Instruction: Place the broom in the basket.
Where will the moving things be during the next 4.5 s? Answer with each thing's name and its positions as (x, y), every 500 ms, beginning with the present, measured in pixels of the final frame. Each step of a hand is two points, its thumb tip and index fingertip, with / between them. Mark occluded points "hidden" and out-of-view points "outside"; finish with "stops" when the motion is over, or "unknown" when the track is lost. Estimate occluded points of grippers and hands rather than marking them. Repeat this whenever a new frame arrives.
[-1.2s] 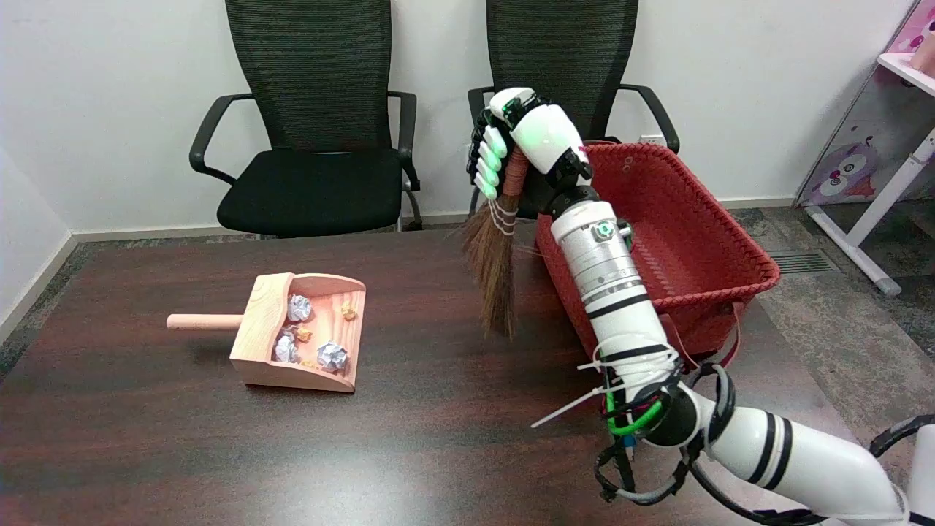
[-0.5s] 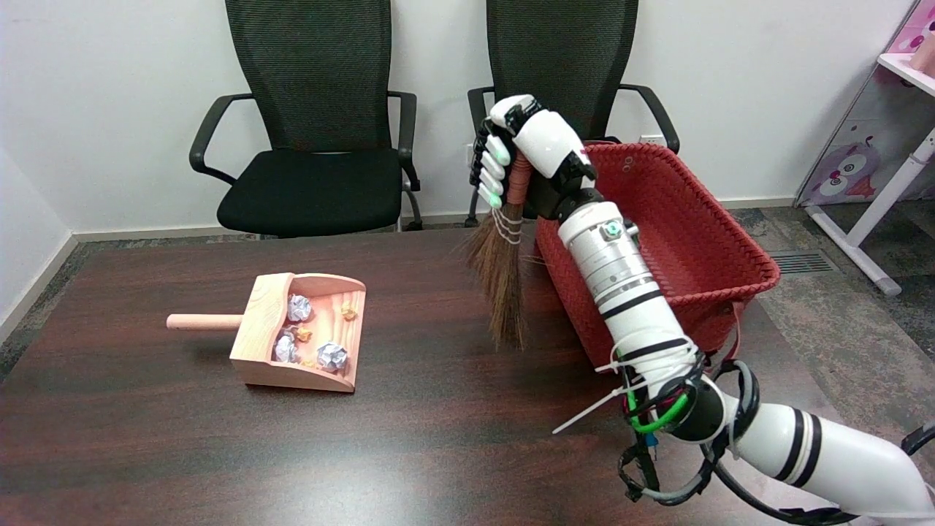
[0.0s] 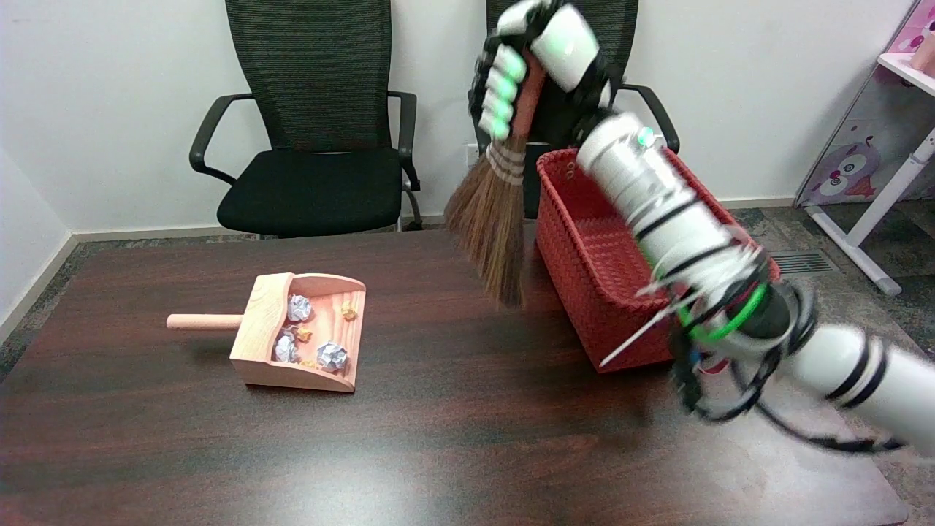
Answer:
small straw broom: (500, 177) (556, 158) (613, 139) (669, 120) (649, 180) (624, 224) (604, 241) (597, 247) (592, 255) (595, 261)
robot hand: (529, 57)/(523, 76) (586, 38)/(579, 53) (643, 20)/(634, 30) (700, 1)/(690, 7) (655, 81)/(644, 93) (610, 138)/(599, 148) (584, 157)/(572, 168) (579, 163)/(568, 174) (571, 168)/(560, 175) (550, 152)/(534, 146)

